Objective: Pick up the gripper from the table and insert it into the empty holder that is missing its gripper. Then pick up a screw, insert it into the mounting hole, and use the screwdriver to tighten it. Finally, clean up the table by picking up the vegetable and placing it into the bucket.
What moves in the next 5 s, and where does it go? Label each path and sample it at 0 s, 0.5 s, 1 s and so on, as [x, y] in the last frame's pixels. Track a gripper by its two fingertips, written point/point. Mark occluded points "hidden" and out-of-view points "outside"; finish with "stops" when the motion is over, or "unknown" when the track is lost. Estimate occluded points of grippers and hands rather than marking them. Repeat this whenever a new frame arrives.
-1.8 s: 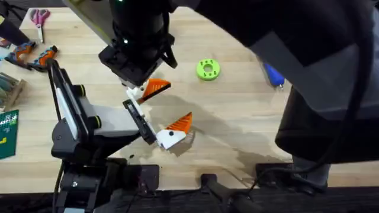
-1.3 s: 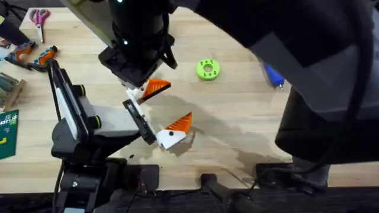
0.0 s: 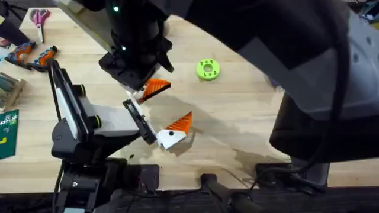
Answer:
small black screw: hidden hidden hidden hidden [142, 89] [144, 91] [151, 101] stops
left gripper: [171, 84]/[191, 112] [171, 84]/[191, 112] [171, 84]/[191, 112] [171, 85]/[191, 112] [171, 85]/[191, 112] [172, 86]/[190, 110] [179, 95]/[183, 100] stops
right gripper: [139, 92]/[142, 91] [139, 93]/[142, 91] [139, 95]/[142, 93] [138, 94]/[143, 90] [147, 70]/[160, 59] [178, 26]/[200, 13] [183, 27]/[206, 15] [202, 28]/[225, 14] [237, 39]/[265, 29] [275, 52]/[308, 48] [274, 57]/[305, 54]

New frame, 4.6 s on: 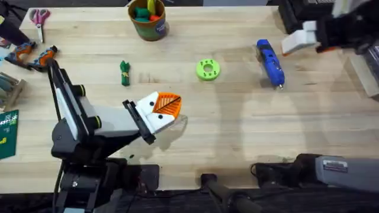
blue electric screwdriver: [271, 63] [271, 63] [271, 63] [271, 63] [271, 64] [279, 59] [307, 29] [311, 10] [275, 13] [220, 24] [160, 41]
right gripper: [283, 55]/[317, 52] [272, 57]/[302, 54] [261, 60]/[287, 56] [254, 62]/[278, 58] [257, 63]/[276, 59] [268, 55]/[282, 52] outside outside outside [212, 11]/[219, 4] [146, 37]/[153, 15]

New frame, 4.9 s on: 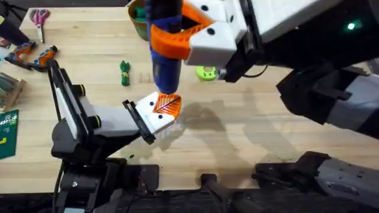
blue electric screwdriver: [165, 40] [141, 43] [123, 47] stops
right gripper: [151, 34]/[159, 13] [126, 46]/[134, 23] [110, 53]/[118, 29] [111, 58]/[118, 33] [110, 52]/[118, 30] stops

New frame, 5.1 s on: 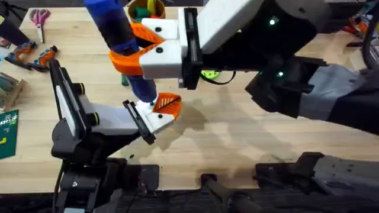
blue electric screwdriver: [121, 49] [121, 46] [116, 27] [148, 18] [216, 7] [234, 13] [250, 40] [251, 48] stops
right gripper: [110, 54]/[117, 32] [107, 50]/[116, 28] [93, 27]/[104, 4] [125, 3]/[133, 0] [200, 2]/[207, 0] [227, 26]/[228, 15] [238, 49]/[239, 39] [241, 55]/[243, 45] [242, 60]/[244, 44] [240, 55]/[242, 28] [250, 11]/[254, 4]

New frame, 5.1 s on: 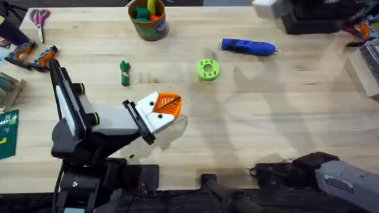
small black screw: [152, 104] [141, 92] [110, 84] hidden hidden hidden hidden hidden hidden hidden hidden
green toy asparagus bundle: [125, 73] [125, 73] [125, 73] hidden [125, 73] [125, 73] [125, 73] [125, 73] [126, 74] [126, 64] [118, 4]
left gripper: [180, 96]/[181, 98] [169, 85]/[185, 99] [140, 73]/[172, 91] [100, 72]/[145, 80] [84, 65]/[130, 67] [91, 61]/[129, 64] [102, 69]/[132, 70] [112, 74]/[137, 75] [121, 78]/[139, 78] [124, 65]/[129, 66] [116, 6]/[122, 6]
right gripper: [253, 2]/[258, 0] [264, 7]/[269, 0] [270, 10]/[274, 0] [278, 8]/[283, 0] [297, 6]/[302, 0] [302, 6]/[306, 0] stops

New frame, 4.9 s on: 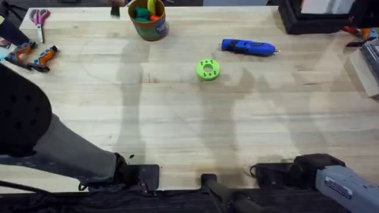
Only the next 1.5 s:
green toy asparagus bundle: [116, 3] [126, 7] [136, 10] [144, 13]
left gripper: [114, 5]/[120, 6] [124, 8]/[130, 9] [134, 11]/[140, 11] [142, 13]/[148, 14]

